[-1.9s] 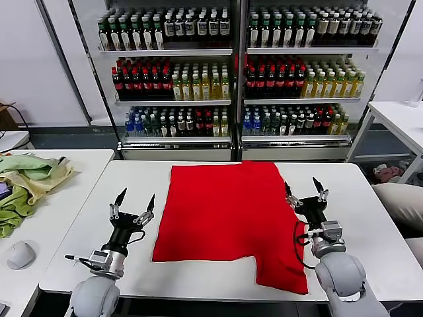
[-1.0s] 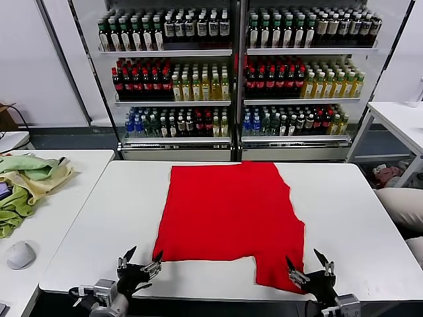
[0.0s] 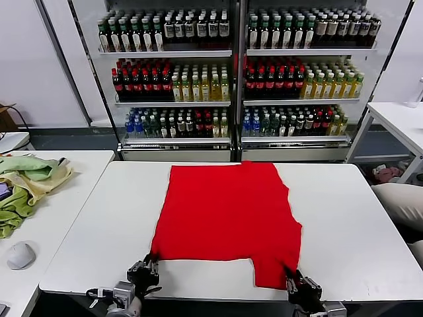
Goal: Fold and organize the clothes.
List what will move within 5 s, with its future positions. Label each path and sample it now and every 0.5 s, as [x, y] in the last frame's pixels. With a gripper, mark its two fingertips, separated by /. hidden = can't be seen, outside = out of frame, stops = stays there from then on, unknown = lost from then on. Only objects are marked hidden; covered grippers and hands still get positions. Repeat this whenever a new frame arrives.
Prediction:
red T-shirt: [232, 217] [227, 222] [220, 234] [219, 218] [219, 217] [219, 215] [219, 215] [219, 215] [219, 220] [219, 234] [219, 242]
robot's left gripper: [153, 257]/[157, 258] [148, 256]/[149, 256] [135, 274]/[136, 274] [140, 234]/[141, 234] [147, 218]/[148, 218] [132, 217]/[147, 220] [129, 237]/[154, 240] [135, 244]/[149, 246] [144, 249]/[145, 249] [138, 270]/[140, 270] [124, 247]/[142, 252]
robot's right gripper: [287, 269]/[285, 270] [292, 274]/[290, 274] [289, 261]/[287, 262] [282, 231]/[280, 232] [279, 227]/[273, 228] [299, 234]/[278, 238] [306, 245]/[279, 248] [290, 250]/[278, 251] [290, 251]/[288, 252] [303, 266]/[296, 267] [315, 230]/[289, 233]

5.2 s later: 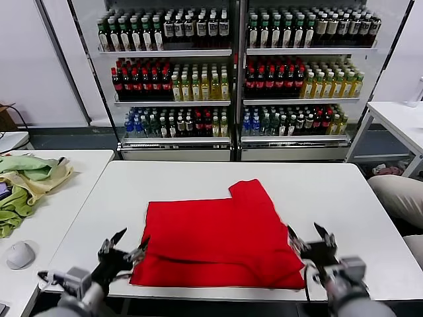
red T-shirt: [219, 242] [219, 242] [219, 242] [219, 242] [219, 241] [217, 241] [214, 242] [211, 249] [208, 255] stops
robot's left gripper: [124, 230]/[148, 237] [128, 202]/[150, 208] [135, 198]/[155, 203] [138, 199]/[158, 204] [143, 203]/[157, 207] [149, 205]/[152, 206] [145, 207]/[146, 208] [143, 226]/[144, 226] [138, 231]/[140, 231] [132, 235]/[139, 239] [117, 238]/[142, 238]
robot's right gripper: [303, 207]/[276, 209] [272, 169]/[250, 170] [266, 173]/[245, 174] [263, 180]/[243, 180] [258, 184]/[244, 184] [253, 181]/[251, 181] [265, 187]/[263, 187] [276, 212]/[274, 212] [281, 227]/[279, 227] [291, 231]/[278, 233] [305, 229]/[276, 233]

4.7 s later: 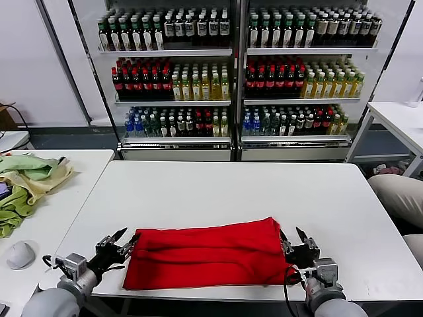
red T-shirt: [208, 256] [208, 256] [208, 256] [207, 255] [156, 249] [138, 245] [146, 246] [156, 245] [161, 245] stops
robot's left gripper: [126, 230]/[139, 235] [116, 245]/[144, 244] [126, 254]/[145, 251] [139, 254]/[142, 253] [97, 229]/[99, 229] [85, 219]/[87, 219] [142, 226]/[144, 226] [166, 223]/[168, 223] [179, 219]/[190, 218] [121, 220]/[148, 218] [116, 237]/[142, 235]
robot's right gripper: [299, 230]/[279, 232] [306, 229]/[277, 232] [305, 231]/[276, 234] [305, 231]/[275, 235] [310, 227]/[279, 231] [313, 226]/[283, 229] [313, 226]/[283, 230] [313, 227]/[282, 230] [311, 225]/[281, 228] stops

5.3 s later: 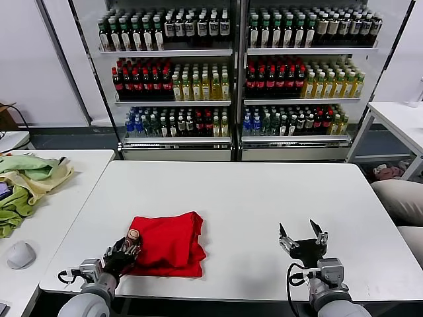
red T-shirt: [163, 246] [146, 241] [121, 233] [130, 228] [171, 225] [180, 225] [180, 225] [183, 224] [188, 223] [215, 226] [242, 229]
robot's left gripper: [123, 241]/[140, 239] [133, 241]/[135, 241] [77, 202]/[80, 202] [158, 218]/[160, 218] [193, 199]/[200, 200] [172, 181]/[195, 185] [127, 184]/[157, 189] [121, 188]/[150, 195] [122, 189]/[151, 196] [125, 185]/[154, 192] [134, 175]/[162, 185]
robot's right gripper: [310, 223]/[280, 226] [310, 222]/[280, 226] [312, 217]/[282, 221] [314, 219]/[283, 223] [313, 218]/[282, 222] [290, 214]/[262, 219] [233, 213]/[209, 217] [222, 216]/[203, 217] [216, 215]/[211, 215] [249, 214]/[246, 214] [290, 207]/[276, 209]

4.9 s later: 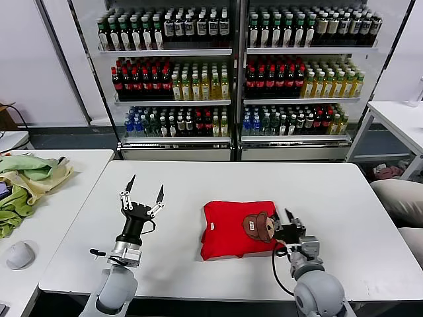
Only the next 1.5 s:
robot's left gripper: [133, 178]/[161, 187] [132, 171]/[160, 180] [124, 172]/[152, 179] [124, 169]/[152, 175]
robot's right gripper: [282, 212]/[272, 212] [315, 190]/[288, 193] [321, 171]/[293, 175] [322, 164]/[295, 169]

